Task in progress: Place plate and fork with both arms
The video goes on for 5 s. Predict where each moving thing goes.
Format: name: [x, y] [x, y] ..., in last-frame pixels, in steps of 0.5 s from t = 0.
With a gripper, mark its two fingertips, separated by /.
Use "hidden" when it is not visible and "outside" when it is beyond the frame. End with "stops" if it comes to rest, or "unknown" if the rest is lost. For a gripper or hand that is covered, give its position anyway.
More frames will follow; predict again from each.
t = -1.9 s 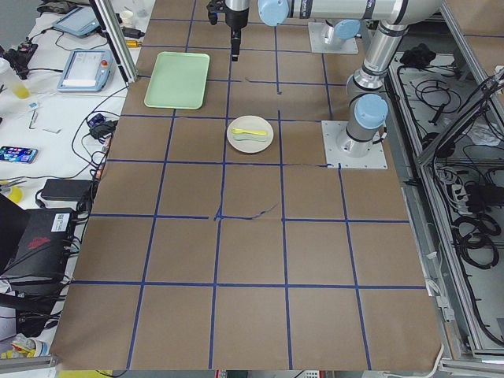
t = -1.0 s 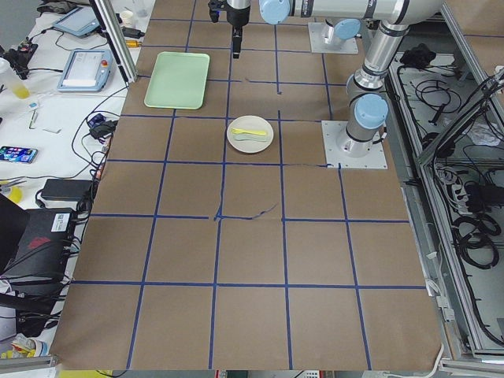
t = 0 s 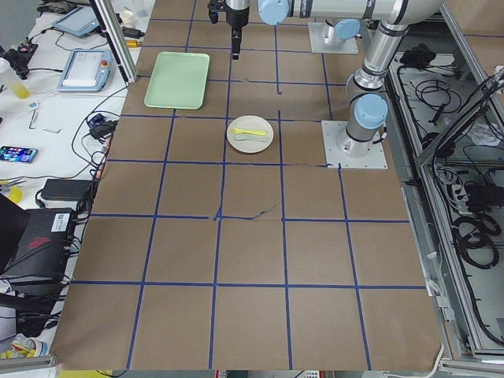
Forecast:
white round plate: [250, 134] [250, 134] [250, 134] [250, 134] [250, 134] [250, 134] [250, 134] [250, 134] [250, 134] [248, 132] [240, 122]
yellow plastic fork: [249, 132] [249, 132] [249, 132] [249, 132] [249, 132] [249, 132] [249, 132] [249, 132] [249, 132] [247, 130] [239, 120]
pale green spoon: [250, 138] [250, 138] [250, 138] [250, 138] [250, 138] [250, 138] [250, 138] [250, 138] [250, 138] [248, 135] [240, 126]
robot's left gripper: [236, 57]/[236, 41] [236, 57]/[236, 41] [237, 58]/[237, 42] [236, 59]/[237, 43] [237, 66]/[236, 51] [241, 112]/[241, 96] [249, 146]/[250, 131] [250, 156]/[251, 141] [250, 156]/[250, 144] [250, 151]/[250, 150] [240, 140]/[240, 139]

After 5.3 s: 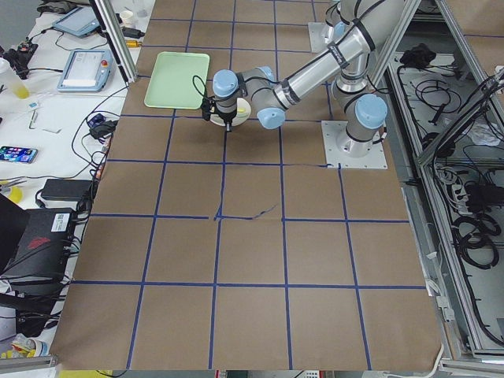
white round plate: [229, 110] [204, 91] [181, 73] stops
yellow plastic fork: [228, 109] hidden hidden hidden hidden hidden [177, 73] stops
pale green spoon: [230, 114] hidden hidden hidden hidden hidden [180, 78] stops
robot's left gripper: [229, 128]/[229, 127] [206, 99]/[206, 98] [184, 90]/[184, 90] [177, 91]/[177, 90] [177, 90]/[177, 89] [175, 90]/[175, 86] [177, 94]/[178, 78] [203, 81]/[203, 66] [232, 64]/[230, 49] [237, 61]/[236, 45] [237, 61]/[236, 45]
robot's right gripper: outside outside outside outside outside outside outside outside outside outside [222, 9]/outside

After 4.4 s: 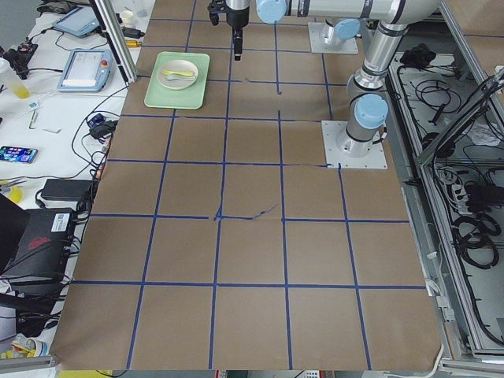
yellow plastic fork: [177, 73] [177, 73] [177, 73] [177, 73] [177, 73] [177, 73] [177, 72] [177, 72] [177, 66] [177, 59] [180, 58]
robot's right gripper: outside [227, 4]/outside [202, 29]/[202, 17] [185, 56]/[186, 45] [180, 67]/[182, 60] [179, 73]/[180, 68] [180, 76]/[181, 71] [180, 75]/[180, 72] [178, 69]/[179, 68] [180, 60]/[180, 58] [184, 57]/[185, 55]

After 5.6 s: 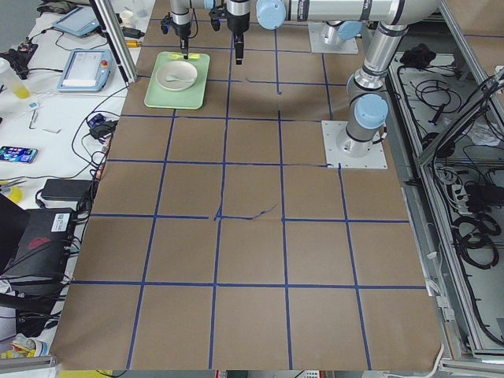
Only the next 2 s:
robot's right gripper: [186, 59]/[187, 54] [190, 41]/[190, 30] [222, 11]/[222, 0] outside outside

